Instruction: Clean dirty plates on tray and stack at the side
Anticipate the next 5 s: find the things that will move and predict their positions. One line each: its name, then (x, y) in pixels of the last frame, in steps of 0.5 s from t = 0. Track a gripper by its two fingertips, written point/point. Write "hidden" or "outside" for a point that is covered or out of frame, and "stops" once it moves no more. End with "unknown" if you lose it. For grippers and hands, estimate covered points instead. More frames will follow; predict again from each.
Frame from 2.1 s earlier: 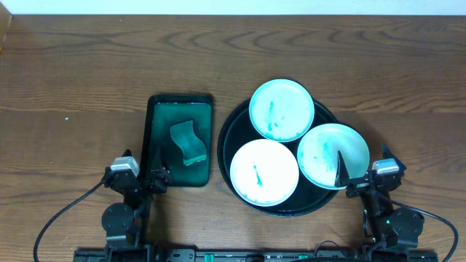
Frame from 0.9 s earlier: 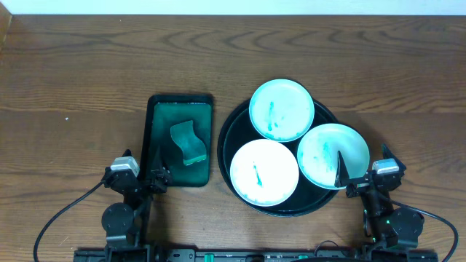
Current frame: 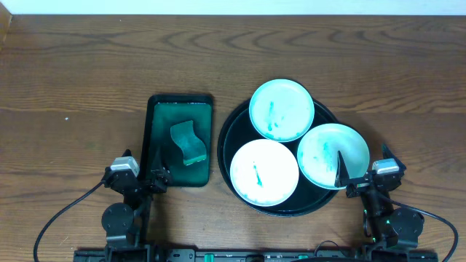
robot's left gripper: (129, 151)/(159, 147) (129, 151)/(159, 147) (133, 148)/(163, 146) (141, 141)/(171, 141) (158, 140)/(184, 137) (153, 160)/(179, 151) (138, 164)/(167, 153) (138, 159)/(168, 148) (144, 155)/(176, 147) (154, 155)/(185, 146) (175, 142)/(193, 135)
robot's right gripper: (339, 151)/(380, 145) (339, 151)/(380, 144) (327, 156)/(367, 139) (327, 136)/(363, 119) (311, 130)/(336, 128) (288, 183)/(295, 181) (288, 185)/(297, 183) (290, 187)/(304, 185) (292, 171)/(294, 171) (293, 164)/(293, 164) (293, 163)/(293, 163)

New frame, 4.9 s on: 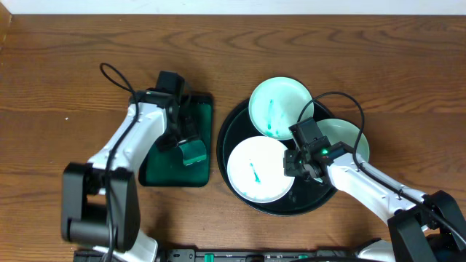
green sponge: (189, 143) (191, 145) (181, 148) (177, 153) (213, 151) (257, 158) (271, 170) (250, 170) (249, 167) (262, 166) (268, 163)
white plate: (261, 170) (261, 170) (261, 169) (261, 168) (262, 168) (263, 167) (263, 166) (262, 166) (261, 163) (263, 160) (264, 157)
mint green plate: (333, 151) (333, 151) (333, 151) (333, 151) (333, 152) (336, 155) (336, 155) (336, 156) (336, 163) (338, 165) (339, 168)
mint green plate with streak: (281, 108) (282, 108) (282, 108) (282, 108) (283, 108) (288, 107) (289, 107) (289, 108) (296, 109) (302, 108) (308, 108)
round black tray: (281, 154) (281, 154) (281, 154) (281, 154) (281, 154) (284, 154) (284, 154) (283, 154) (285, 154) (288, 152) (290, 151)
robot's left gripper: (171, 145)/(193, 137) (184, 141)/(186, 141) (172, 143)/(174, 143) (168, 148)/(170, 148) (214, 144)/(216, 144) (255, 151)/(256, 151) (273, 169)/(275, 168) (243, 165)/(245, 165) (248, 147)/(249, 146) (280, 153)/(281, 153) (243, 156)/(245, 156)

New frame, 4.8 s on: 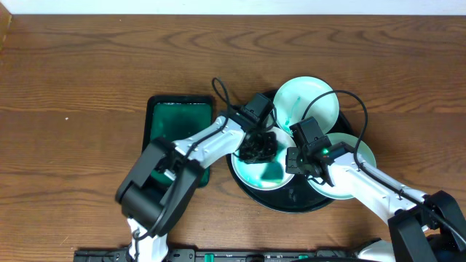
green sponge: (269, 166) (265, 159) (260, 155) (252, 160) (234, 159) (201, 155) (174, 152) stops
white plate: (264, 158) (265, 156) (265, 155) (265, 156) (265, 158) (266, 158) (267, 155) (268, 139) (271, 129) (277, 130) (280, 131)
robot's left gripper: (269, 159)/(271, 159) (236, 152)/(238, 152) (274, 149)/(276, 149) (276, 164)/(278, 164) (227, 150)/(229, 150) (171, 133)/(173, 133) (153, 138)/(174, 129) (145, 134)/(172, 122) stops
robot's right gripper: (296, 161)/(296, 161) (294, 162)/(294, 162) (296, 162)/(296, 162) (298, 161)/(298, 161) (296, 162)/(296, 162) (296, 160)/(296, 160) (304, 142)/(304, 142) (316, 120)/(316, 120) (291, 123)/(291, 123) stops

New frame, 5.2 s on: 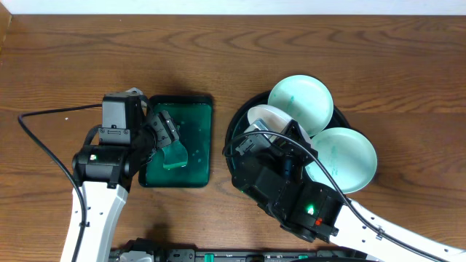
white plate: (280, 131) (295, 128) (374, 113) (399, 137) (410, 146) stops
mint green plate: (341, 161) (341, 161) (341, 161) (341, 161) (341, 161) (344, 155) (350, 146) (349, 147) (331, 151) (284, 163) (282, 166)
robot's right gripper: (293, 122)/(293, 122) (319, 115)/(319, 115) (413, 129)/(413, 129) (433, 174)/(433, 174) (397, 142)/(409, 154) (373, 168)/(374, 168) (356, 152)/(356, 152) (370, 164)/(381, 174) (373, 160)/(373, 160) (311, 157)/(311, 157) (307, 135)/(321, 133)

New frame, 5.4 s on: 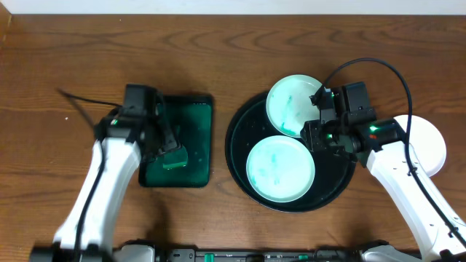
green sponge: (173, 152) (172, 154) (165, 156) (163, 157) (175, 152) (178, 159) (182, 160) (182, 160) (180, 154) (203, 150) (255, 158)
robot's left gripper: (152, 149)/(174, 141) (169, 148)/(171, 147) (157, 151)/(177, 146) (161, 155)/(162, 155) (172, 148)/(178, 146) (170, 154)/(186, 151) (166, 150)/(191, 147) (180, 151)/(181, 150) (173, 129)/(175, 129) (201, 134)/(203, 134) (264, 151)/(266, 151)
robot's right gripper: (302, 134)/(315, 131) (305, 135)/(315, 134) (316, 135)/(325, 135) (317, 141)/(326, 142) (325, 140)/(334, 141) (321, 140)/(331, 141) (314, 147)/(325, 147) (314, 148)/(325, 148) (306, 151)/(319, 150) (303, 160)/(303, 160) (303, 160)/(303, 160)

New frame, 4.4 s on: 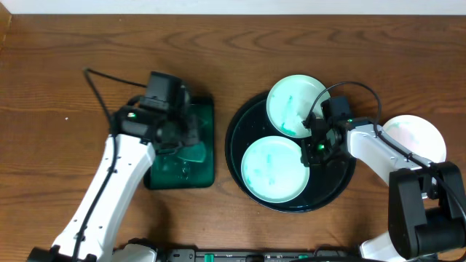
green sponge: (190, 148) (254, 157) (259, 159) (264, 161) (266, 169) (255, 168) (260, 163) (272, 167) (262, 164) (230, 154) (174, 147)
mint green plate: (275, 169) (274, 167) (273, 167) (272, 167) (272, 168) (269, 164) (268, 158) stops
mint green plate with streak: (299, 106) (301, 106) (303, 107) (305, 107) (304, 107) (310, 109) (318, 110) stops
robot's left gripper: (189, 134)/(191, 134) (257, 146)/(259, 146) (251, 154)/(252, 154) (270, 148)/(271, 148) (275, 163)/(277, 163) (243, 164)/(244, 164) (262, 148)/(263, 148) (282, 161)/(283, 161) (243, 153)/(244, 153) (227, 133)/(229, 133) (164, 144)/(166, 144)

